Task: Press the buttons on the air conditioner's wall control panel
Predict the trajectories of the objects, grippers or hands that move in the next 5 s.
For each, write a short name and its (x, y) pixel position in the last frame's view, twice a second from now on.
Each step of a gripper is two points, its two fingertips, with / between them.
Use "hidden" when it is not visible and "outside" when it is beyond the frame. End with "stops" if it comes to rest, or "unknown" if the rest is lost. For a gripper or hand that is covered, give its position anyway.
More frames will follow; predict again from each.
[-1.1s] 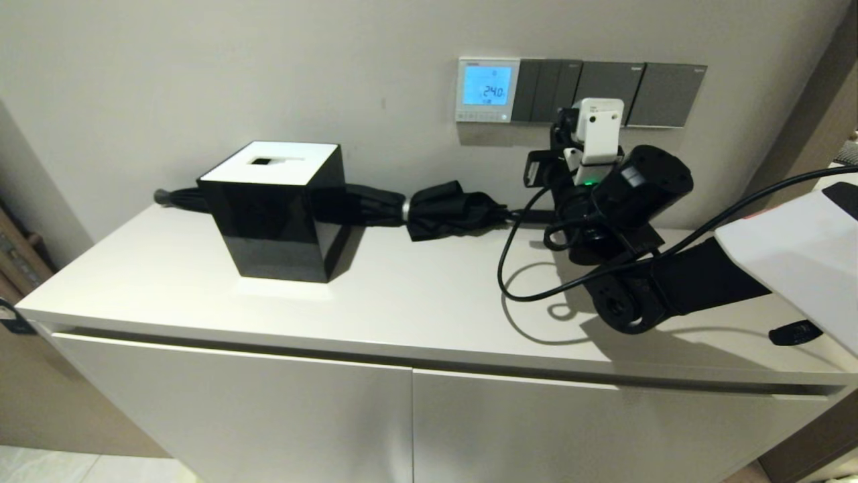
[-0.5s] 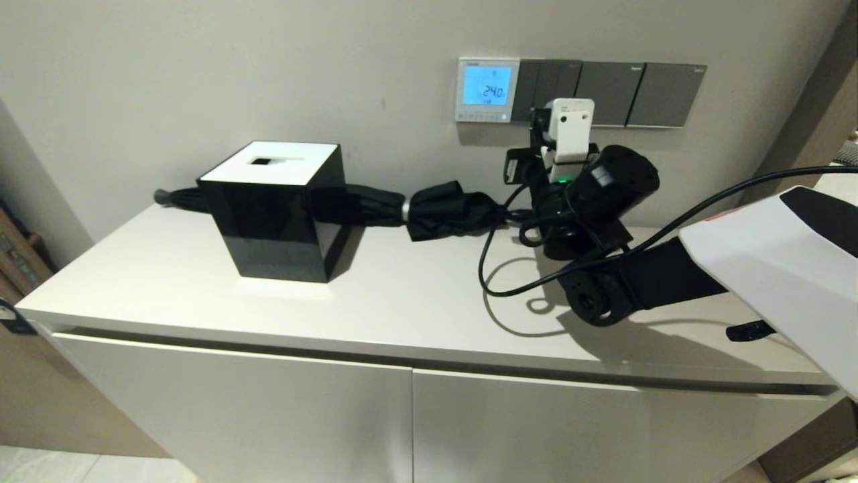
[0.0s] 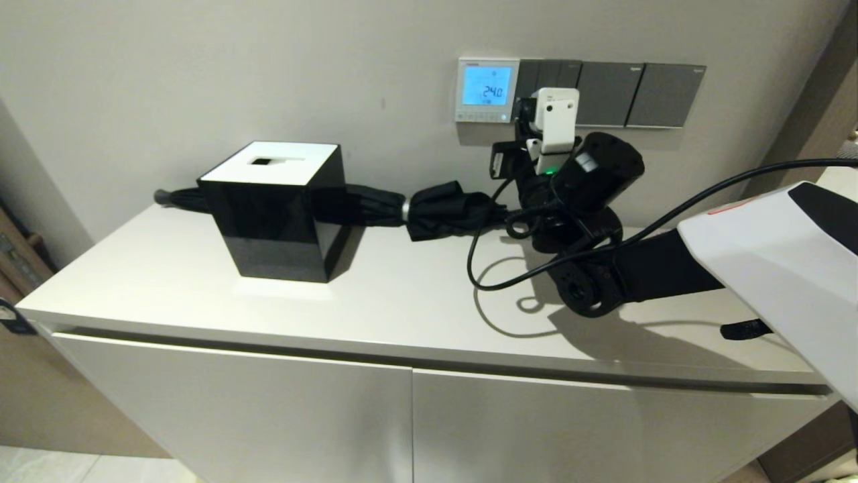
robot's right gripper: (510, 118)/(512, 118) (501, 112)/(504, 112) (498, 116)/(500, 115) (498, 112)/(500, 112) (494, 109)/(497, 109) (492, 113)/(494, 113) (490, 113)/(493, 113) (493, 103)/(495, 103) (526, 88)/(529, 87) (678, 98)/(682, 97) outside

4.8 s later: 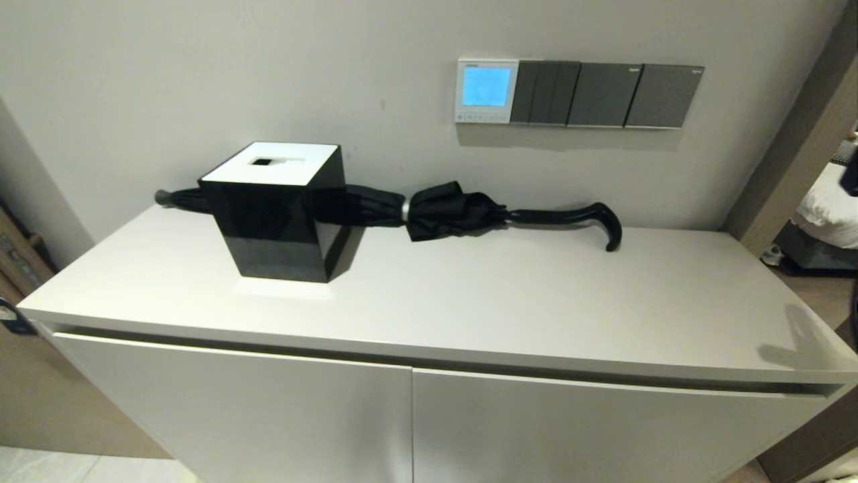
robot's right gripper: (856, 104)/outside outside outside outside outside outside stops

